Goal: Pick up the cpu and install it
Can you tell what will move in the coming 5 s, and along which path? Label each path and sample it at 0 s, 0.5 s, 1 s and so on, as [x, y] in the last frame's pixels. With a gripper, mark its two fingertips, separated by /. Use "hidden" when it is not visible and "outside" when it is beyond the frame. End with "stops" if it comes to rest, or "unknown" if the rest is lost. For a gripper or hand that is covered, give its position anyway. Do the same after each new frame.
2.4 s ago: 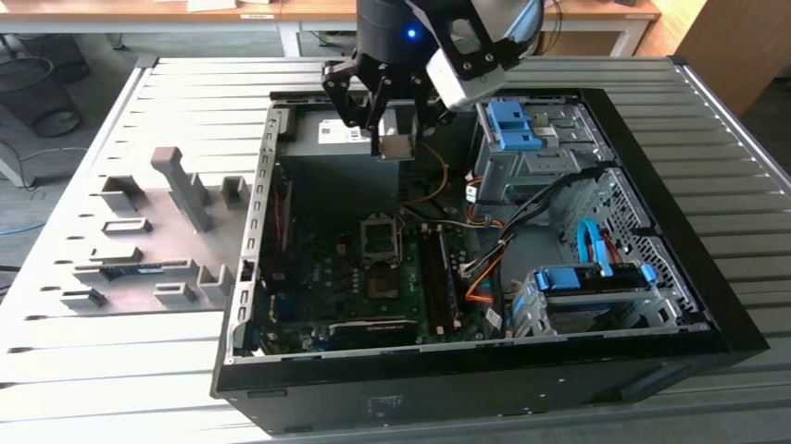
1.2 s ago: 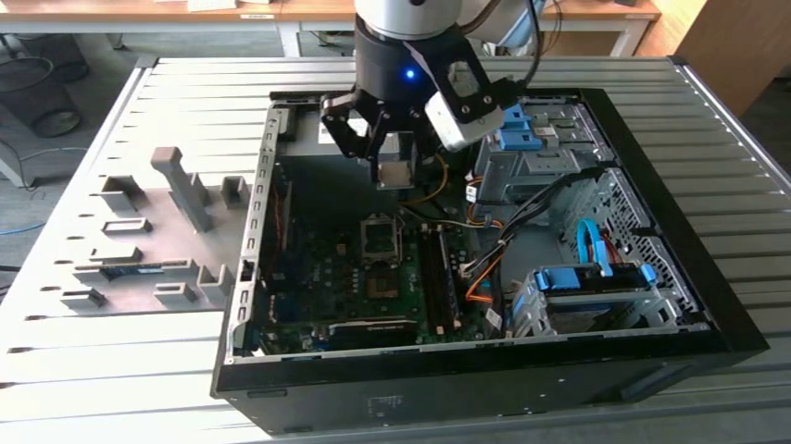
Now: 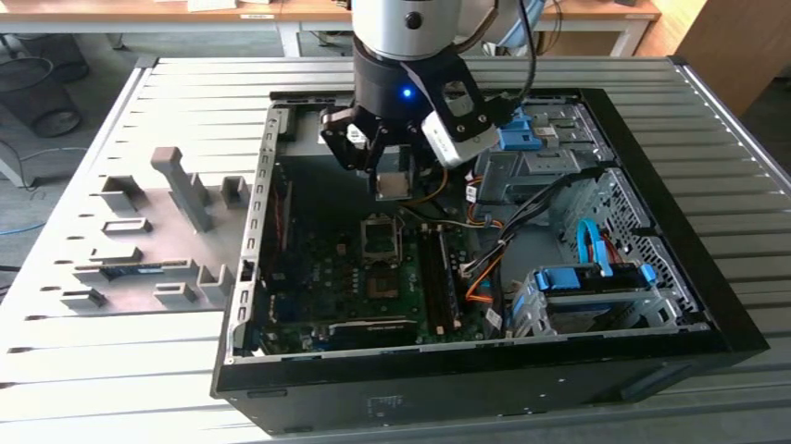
square silver CPU: [393, 185] [393, 188] [393, 190] [392, 192] [392, 195] [391, 198] [390, 204] [389, 209] [389, 214] [389, 218] [389, 222]
gripper: [410, 188]/[376, 189] [410, 190]/[376, 192] [409, 192]/[376, 194] [409, 194]/[376, 195] [409, 196]/[376, 197] [409, 200]/[376, 202] [407, 206]/[374, 207] [407, 214]/[374, 216] [406, 219]/[374, 221] stops

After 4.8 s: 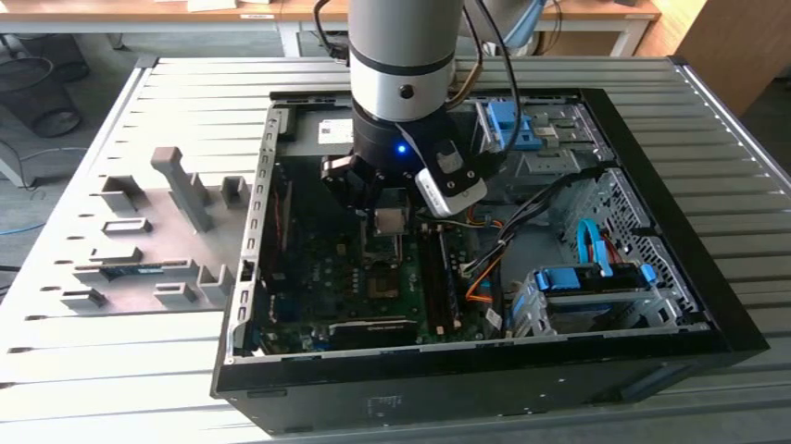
square silver CPU: [389, 221] [389, 225] [389, 229] [389, 233] [389, 239] [389, 247] [389, 256] [389, 263] [388, 268] [388, 271] [385, 275]
gripper: [406, 223]/[374, 225] [406, 223]/[374, 225] [406, 225]/[374, 227] [406, 233]/[374, 234] [406, 241]/[374, 243] [406, 252]/[374, 254] [406, 261]/[375, 263] [406, 266]/[375, 268] [404, 270]/[374, 272] [404, 274]/[373, 275] [401, 277]/[371, 279]

